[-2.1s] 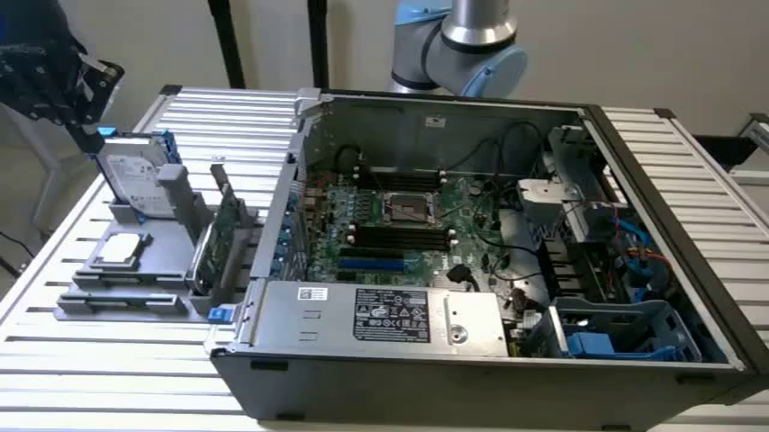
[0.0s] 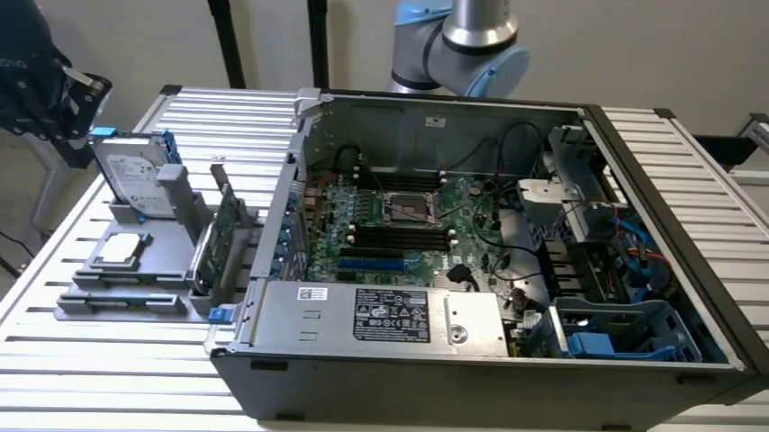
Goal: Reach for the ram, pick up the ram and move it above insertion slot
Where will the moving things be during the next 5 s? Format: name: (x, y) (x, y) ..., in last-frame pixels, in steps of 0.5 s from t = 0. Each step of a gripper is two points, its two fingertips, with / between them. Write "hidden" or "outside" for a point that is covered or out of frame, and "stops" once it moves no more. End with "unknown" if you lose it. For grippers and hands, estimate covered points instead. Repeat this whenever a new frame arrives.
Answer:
gripper: (85, 162)/(85, 162) (76, 179)/(75, 179) (73, 195)/(73, 195) (75, 198)/(75, 198) stops

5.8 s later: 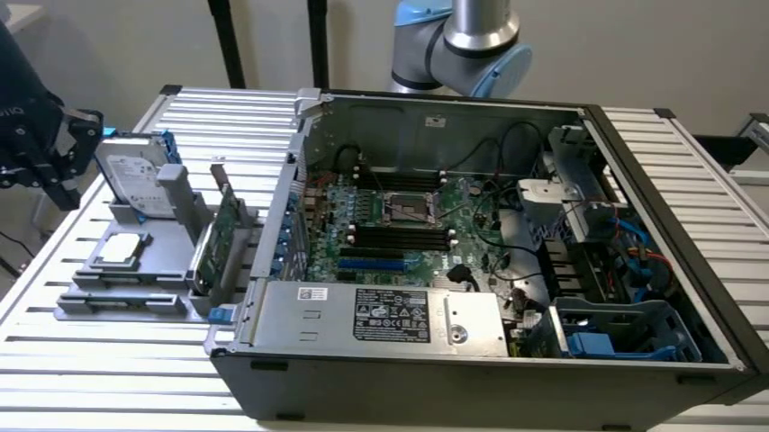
gripper: (74, 203)/(74, 203) (74, 204)/(73, 204) (74, 205)/(73, 205) (74, 206)/(73, 206) (73, 208)/(73, 208) (73, 209)/(73, 209) (73, 211)/(73, 211) (73, 212)/(73, 213) (74, 214)/(73, 215) stops

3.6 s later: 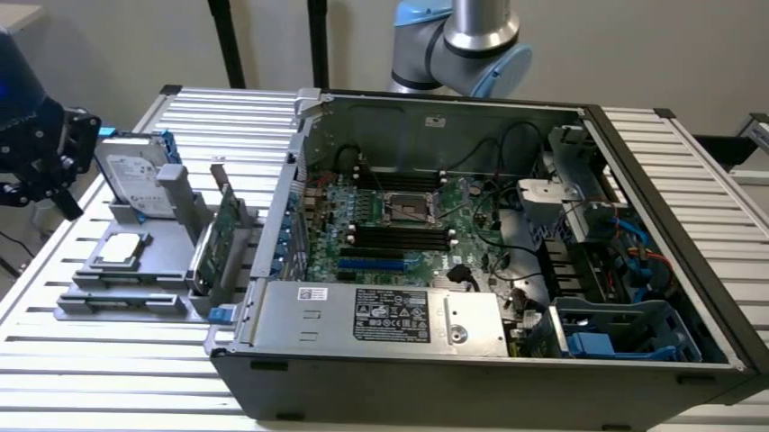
gripper: (73, 213)/(73, 213) (74, 215)/(73, 215) (74, 217)/(74, 217) (76, 220)/(75, 220) (77, 223)/(77, 223) (79, 225)/(79, 226) (81, 227)/(81, 227) (83, 227)/(83, 227) (85, 224)/(81, 231) (90, 224)/(82, 239) (93, 230)/(85, 245)

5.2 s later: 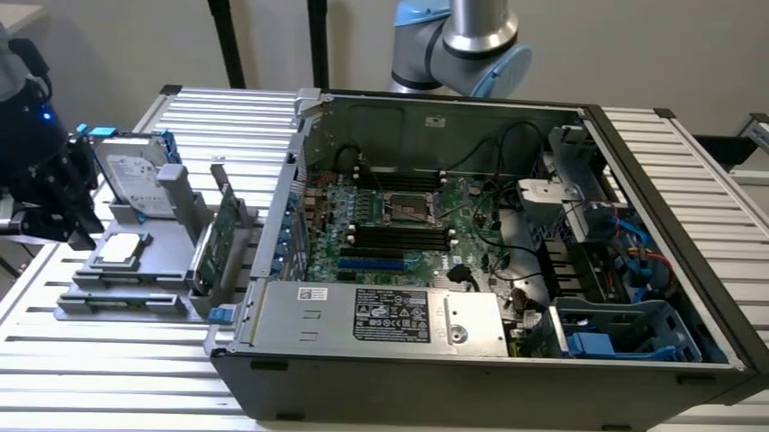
gripper: (94, 232)/(87, 248) (97, 238)/(90, 254) (99, 246)/(92, 261) (99, 257)/(92, 273) (101, 265)/(94, 281) (104, 270)/(98, 286) (108, 275)/(101, 290) (111, 279)/(105, 295) (114, 283)/(108, 299) (118, 288)/(111, 303) (121, 292)/(114, 307)

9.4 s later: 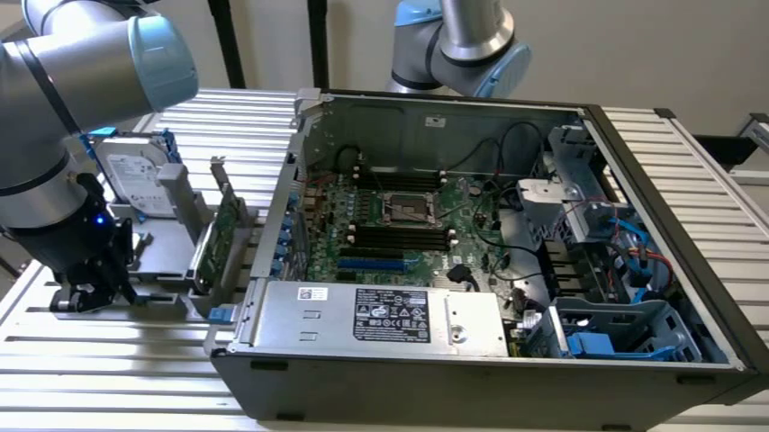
green RAM stick: (119, 301) (117, 297) (114, 292) (112, 287) (109, 280) (105, 269) (102, 258) (104, 245) (107, 231) (109, 216) (124, 208)
gripper: (124, 300)/(123, 303) (124, 300)/(123, 302) (122, 297)/(121, 300) (117, 291)/(116, 293) (109, 280)/(108, 282) (104, 269)/(103, 271) (105, 257)/(104, 259) (109, 244)/(107, 246) (115, 229)/(113, 232) (121, 214)/(119, 217) (129, 198)/(127, 201)

